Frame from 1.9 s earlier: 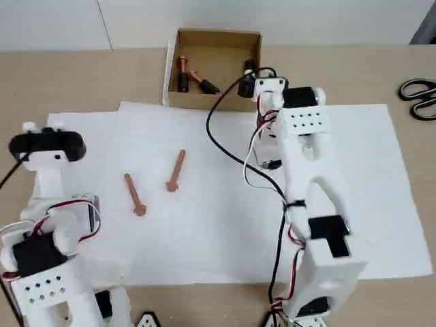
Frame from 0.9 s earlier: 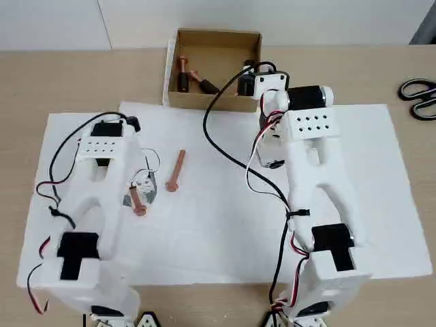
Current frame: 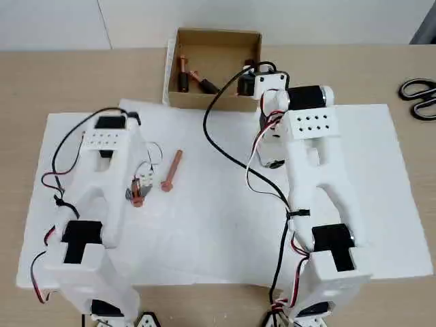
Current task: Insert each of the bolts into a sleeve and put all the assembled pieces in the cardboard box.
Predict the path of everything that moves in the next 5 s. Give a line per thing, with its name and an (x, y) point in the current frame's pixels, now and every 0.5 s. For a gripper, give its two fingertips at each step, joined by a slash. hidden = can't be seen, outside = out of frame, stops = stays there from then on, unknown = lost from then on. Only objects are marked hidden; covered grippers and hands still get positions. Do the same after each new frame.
copper-coloured bolt: (136, 189) (136, 168) (153, 166) (152, 165) (151, 164) (151, 163) (151, 163) (151, 163) (151, 164) (150, 165) (144, 163)
left gripper: (128, 197)/(143, 196) (127, 174)/(138, 179) (138, 162)/(139, 177) (135, 151)/(141, 163) (131, 140)/(144, 149) (127, 129)/(146, 136) (133, 151)/(151, 147) (137, 171)/(151, 160) (135, 173)/(148, 161) (137, 173)/(147, 162) (133, 165)/(142, 157)

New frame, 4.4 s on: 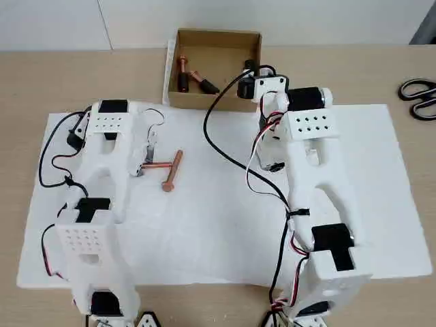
copper-coloured bolt: (151, 166) (145, 163) (139, 161) (138, 166) (140, 172) (140, 173) (135, 162) (127, 136) (118, 119) (131, 135) (180, 129)
black sleeve: (277, 167) (277, 167) (277, 167) (277, 167) (277, 167) (277, 167) hidden hidden (309, 176) (264, 180) (231, 186)
left gripper: (138, 175)/(148, 163) (134, 167)/(143, 158) (130, 159)/(139, 154) (133, 160)/(143, 160) (136, 160)/(147, 161) (137, 163)/(148, 165) (131, 151)/(141, 153) (122, 127)/(133, 127) (112, 115)/(126, 114) (126, 133)/(141, 130) (175, 125)/(189, 123)
right gripper: (268, 169)/(285, 166) (268, 169)/(285, 166) (268, 169)/(285, 166) (268, 169)/(285, 166) (268, 169)/(285, 166) (268, 169)/(285, 166) (276, 152)/(293, 149) (288, 153)/(306, 150) (289, 176)/(307, 172) (258, 184)/(274, 178) (225, 194)/(240, 185)

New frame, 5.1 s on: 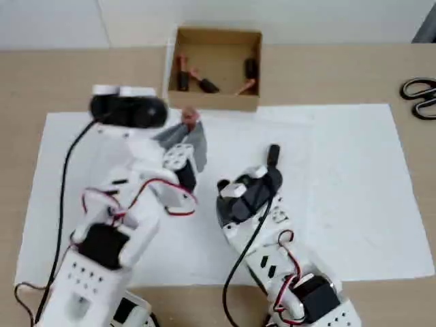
copper-coloured bolt: (190, 128) (206, 138) (213, 146) (215, 157) (215, 173) (218, 182) (224, 187) (232, 180) (255, 114) (250, 71) (236, 62)
black sleeve: (224, 187) (224, 186) (224, 186) (224, 187) hidden hidden (225, 189) (232, 182) (257, 119) (251, 75) (236, 65)
left gripper: (185, 123)/(199, 122) (200, 134)/(215, 133) (208, 142)/(223, 142) (208, 154)/(224, 153) (209, 171)/(225, 171) (211, 177)/(227, 181) (199, 173)/(221, 182) (138, 160)/(175, 152) (74, 184)/(110, 180) (50, 196)/(85, 193) (50, 197)/(85, 194)
right gripper: (219, 196)/(233, 187) (218, 194)/(232, 185) (218, 194)/(232, 185) (218, 195)/(232, 186) (216, 195)/(230, 186) (216, 195)/(230, 186) (220, 194)/(234, 186) (227, 188)/(241, 180) (250, 124)/(265, 119) (245, 80)/(259, 76) (231, 70)/(244, 66)

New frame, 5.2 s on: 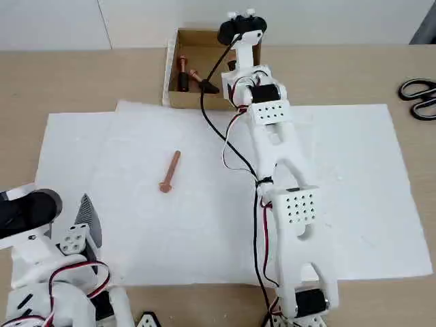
copper-coloured bolt: (232, 63) (232, 67) (232, 71) (225, 76) (219, 80) stops
black sleeve: (233, 66) (233, 70) (233, 73) (225, 76) (219, 78) stops
right gripper: (228, 72)/(241, 67) (227, 75)/(241, 70) (227, 77)/(243, 72) (237, 73)/(257, 70) (258, 73)/(279, 71) (283, 76)/(305, 76) (287, 95)/(311, 95) (278, 137)/(304, 136) (259, 147)/(287, 145) (259, 156)/(284, 155) (263, 158)/(282, 157)

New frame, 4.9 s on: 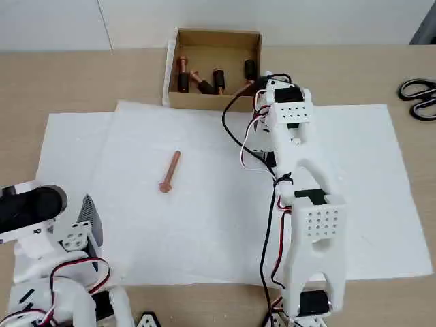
copper-coloured bolt: (170, 172) (170, 172) (170, 172) (170, 172) (170, 172) (172, 173) (172, 172) (172, 172) (172, 172) (172, 170) (172, 154)
black sleeve: (272, 156) (277, 158) (306, 151) (315, 174) (315, 183) (301, 182) stops
left gripper: (54, 196)/(87, 194) (54, 196)/(87, 194) (46, 191)/(86, 187) (112, 172)/(140, 173) (144, 173)/(166, 183) (148, 176)/(166, 185) (155, 175)/(168, 182) (162, 176)/(174, 182) (163, 177)/(175, 182) (163, 176)/(174, 181) (161, 162)/(171, 168)
right gripper: (262, 157)/(281, 156) (269, 159)/(285, 159) (298, 152)/(314, 153) (303, 177)/(324, 177) (302, 185)/(323, 185) (287, 185)/(309, 183) stops

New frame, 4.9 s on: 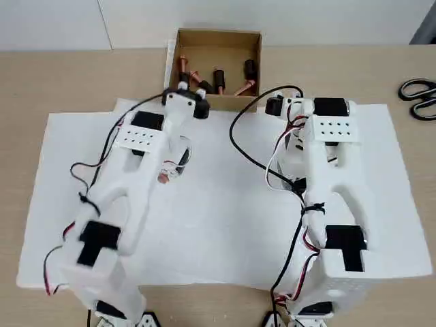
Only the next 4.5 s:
copper-coloured bolt: (171, 163) (174, 142) (174, 160) (176, 176) (176, 176) (176, 176) (176, 176) (176, 176) (177, 176) (177, 180)
left gripper: (161, 171)/(171, 176) (162, 144)/(167, 152) (163, 155)/(163, 166) (158, 155)/(158, 169) (144, 127)/(147, 142) (139, 144)/(149, 146) (135, 160)/(152, 150) (150, 179)/(166, 168) (157, 183)/(170, 172) (159, 185)/(170, 174)
right gripper: (285, 187)/(307, 186) (285, 187)/(307, 186) (285, 187)/(307, 186) (285, 187)/(307, 186) (285, 188)/(307, 186) (285, 189)/(307, 187) (285, 191)/(307, 188) (285, 191)/(307, 189) (284, 194)/(307, 189) (281, 195)/(303, 190)

